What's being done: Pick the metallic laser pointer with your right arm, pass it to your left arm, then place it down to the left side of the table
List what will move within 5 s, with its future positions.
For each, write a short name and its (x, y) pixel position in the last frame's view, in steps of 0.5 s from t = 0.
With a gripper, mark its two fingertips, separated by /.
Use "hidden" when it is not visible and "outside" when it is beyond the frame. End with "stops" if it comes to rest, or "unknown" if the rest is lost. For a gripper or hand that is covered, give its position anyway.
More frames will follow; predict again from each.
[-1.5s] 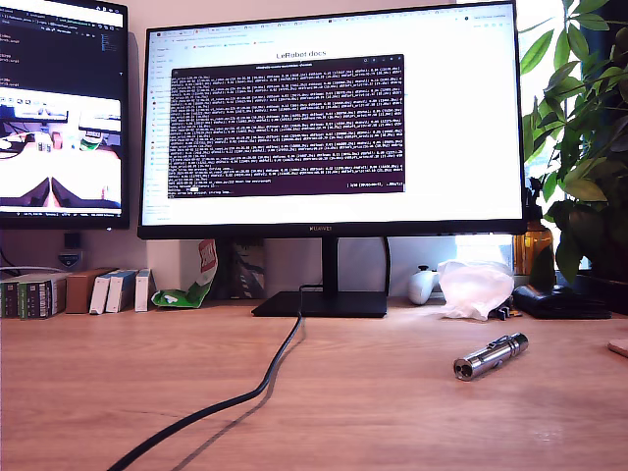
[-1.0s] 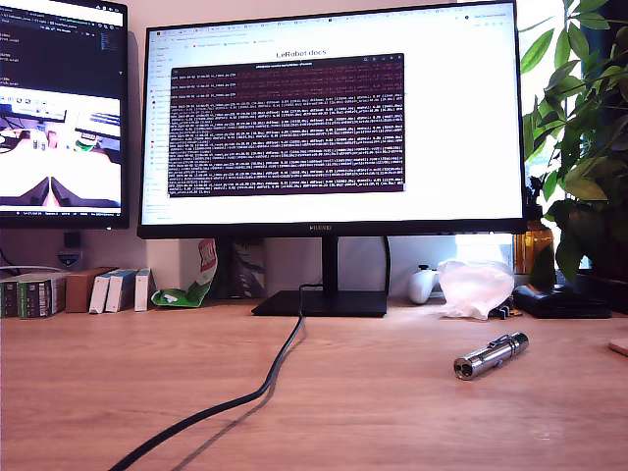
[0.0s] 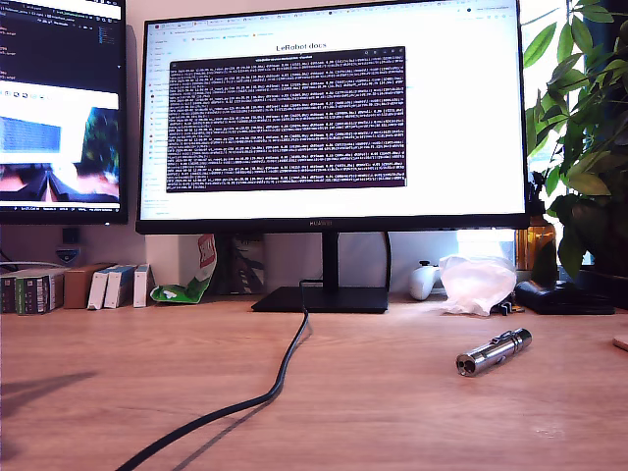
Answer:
metallic laser pointer: (494, 353) (494, 353) (494, 353) (494, 353) (494, 353) (494, 353) (495, 353) (496, 353) (466, 338) (347, 227) (229, 35)
left gripper: outside outside outside (38, 79)/(42, 67) (38, 79)/(42, 67) (38, 79)/(43, 67) (38, 80)/(43, 67) (38, 80)/(43, 67) (40, 74)/(45, 62) (45, 54)/(54, 41) outside
right gripper: outside outside outside (518, 335)/(537, 345) (495, 339)/(523, 355) (472, 344)/(509, 365) (470, 347)/(504, 369) (475, 350)/(505, 371) (440, 333)/(451, 346) (315, 202)/(320, 207) (194, 0)/(200, 3)

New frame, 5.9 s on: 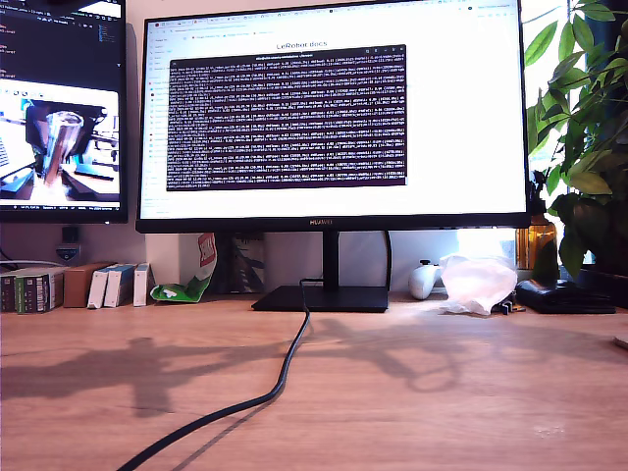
metallic laser pointer: hidden hidden hidden hidden (227, 2) (133, 43) (83, 84) (72, 104) (49, 149) (32, 203) (27, 246)
left gripper: outside outside outside outside outside (124, 107)/(115, 102) (105, 134)/(98, 129) (88, 156)/(83, 150) (52, 201)/(53, 193) (20, 250)/(27, 242) outside
right gripper: outside outside outside outside outside (320, 116)/(325, 122) (350, 129)/(355, 134) (431, 81)/(436, 86) (512, 46)/(518, 51) outside outside

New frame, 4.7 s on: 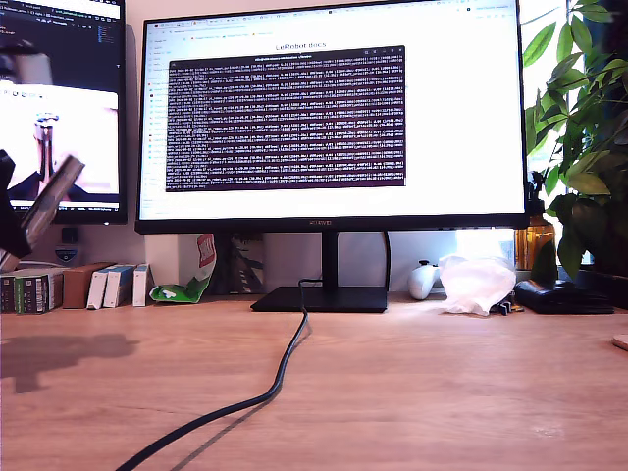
metallic laser pointer: (36, 215) (22, 266) (7, 318) (6, 341) (16, 361) stops
left gripper: (20, 257)/(28, 250) outside outside outside outside outside (78, 150)/(86, 145) (77, 24)/(84, 18) (81, 11)/(88, 6) outside outside

